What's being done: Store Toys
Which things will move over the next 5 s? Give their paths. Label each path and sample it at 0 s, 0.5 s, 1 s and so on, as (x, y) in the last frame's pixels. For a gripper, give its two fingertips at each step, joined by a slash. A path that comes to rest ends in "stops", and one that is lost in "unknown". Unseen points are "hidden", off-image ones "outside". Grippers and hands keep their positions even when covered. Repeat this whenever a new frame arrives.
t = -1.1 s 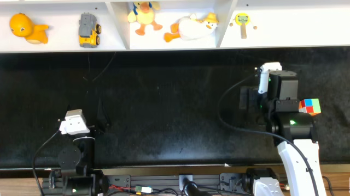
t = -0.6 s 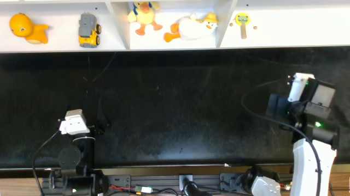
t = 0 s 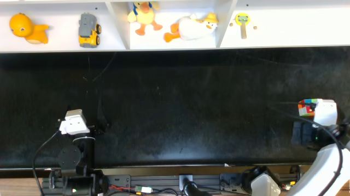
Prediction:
multicoloured puzzle cube: (309, 107) (309, 107) (309, 107) (309, 107) (309, 107) (309, 107) (308, 107) (308, 102) (316, 60) (306, 29) (303, 28)
robot's right gripper: (295, 131)/(328, 131) (311, 135)/(342, 134) (305, 119)/(334, 116) (303, 108)/(330, 109) (296, 107)/(323, 107) (300, 111)/(321, 112) (305, 112)/(318, 113) (305, 108)/(318, 108) (312, 69)/(328, 65) (304, 39)/(319, 35) (293, 30)/(307, 27)

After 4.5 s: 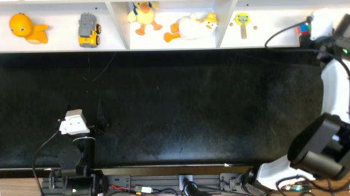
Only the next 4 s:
multicoloured puzzle cube: (306, 29) (303, 28) (299, 27) (296, 26) stops
robot's right gripper: (304, 39)/(319, 35) (293, 30)/(307, 27) (286, 33)/(314, 29) (273, 45)/(305, 38) (230, 77)/(261, 68) (232, 99)/(261, 95) (231, 101)/(261, 96) (240, 99)/(272, 96) (242, 98)/(274, 96)

